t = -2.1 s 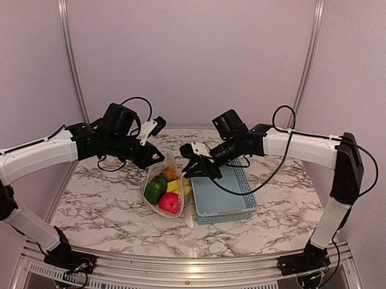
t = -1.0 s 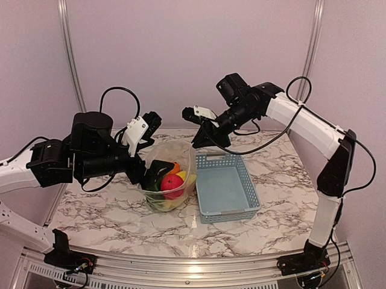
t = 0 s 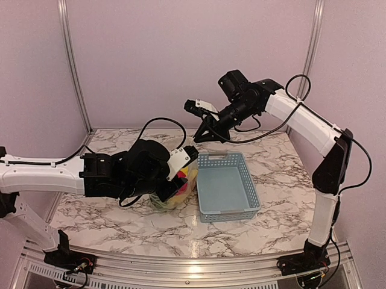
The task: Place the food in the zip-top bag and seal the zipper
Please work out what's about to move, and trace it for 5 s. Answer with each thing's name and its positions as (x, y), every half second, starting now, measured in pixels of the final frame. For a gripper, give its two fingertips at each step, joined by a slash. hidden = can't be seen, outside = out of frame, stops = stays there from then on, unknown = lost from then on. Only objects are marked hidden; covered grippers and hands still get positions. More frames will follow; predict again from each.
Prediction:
clear zip-top bag of toy food: (172, 175) (171, 175) (174, 178) (173, 177) (172, 175) (168, 178) (168, 178) (168, 178) (168, 178) (165, 181) (161, 184)
robot's left gripper: (177, 170)/(186, 182) (161, 157)/(161, 157) (182, 153)/(199, 166) (191, 159)/(202, 166) (179, 161)/(179, 161) (168, 155)/(169, 156) (170, 155)/(171, 155) (171, 155)/(171, 155) (170, 156)/(170, 156) (161, 155)/(161, 155) (154, 131)/(174, 142)
robot's right gripper: (196, 141)/(196, 140) (200, 145)/(199, 144) (198, 143)/(198, 142) (198, 140)/(198, 139) (201, 145)/(201, 144) (206, 156)/(204, 147) (197, 154)/(196, 146) (187, 144)/(186, 137) (182, 148)/(181, 144) (182, 146)/(182, 145) (179, 153)/(179, 152)

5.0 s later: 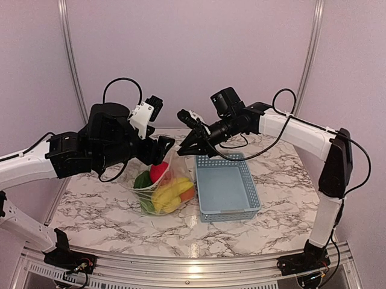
robot's left gripper: (154, 131)/(174, 142) (168, 141)/(179, 150) (175, 149)/(180, 153) (179, 151)/(181, 153) (180, 153)/(181, 154) (180, 152)/(181, 153) (180, 152)/(181, 153) (179, 149)/(182, 153) (182, 151)/(185, 154) (183, 152)/(184, 153) (180, 153)/(181, 154)
robot's right gripper: (179, 153)/(179, 152) (180, 155)/(180, 154) (181, 156)/(181, 155) (182, 157)/(181, 156) (187, 154)/(186, 151) (187, 158)/(184, 152) (183, 162)/(182, 160) (182, 160)/(182, 160) (182, 160)/(182, 160) (183, 158)/(183, 158) (190, 153)/(190, 153)

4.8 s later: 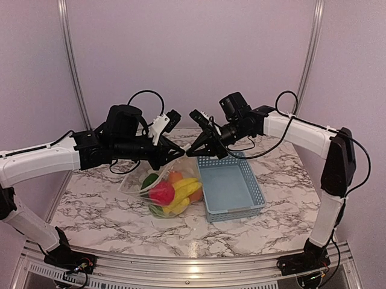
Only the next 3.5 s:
clear zip-top bag of toy food: (165, 184) (170, 180) (179, 173) (180, 171) (179, 169) (172, 154) (171, 171) (173, 187)
robot's left gripper: (181, 151)/(183, 153) (170, 157)/(172, 158) (153, 166)/(154, 167) (142, 169)/(144, 171) (139, 168)/(141, 169) (139, 144)/(140, 145) (130, 168)/(139, 177) (94, 133)/(119, 140)
robot's right gripper: (189, 154)/(189, 154) (195, 147)/(195, 147) (208, 139)/(208, 139) (209, 138)/(209, 138) (208, 140)/(208, 140) (198, 124)/(198, 124) (204, 161)/(203, 157) (253, 121)/(264, 114)

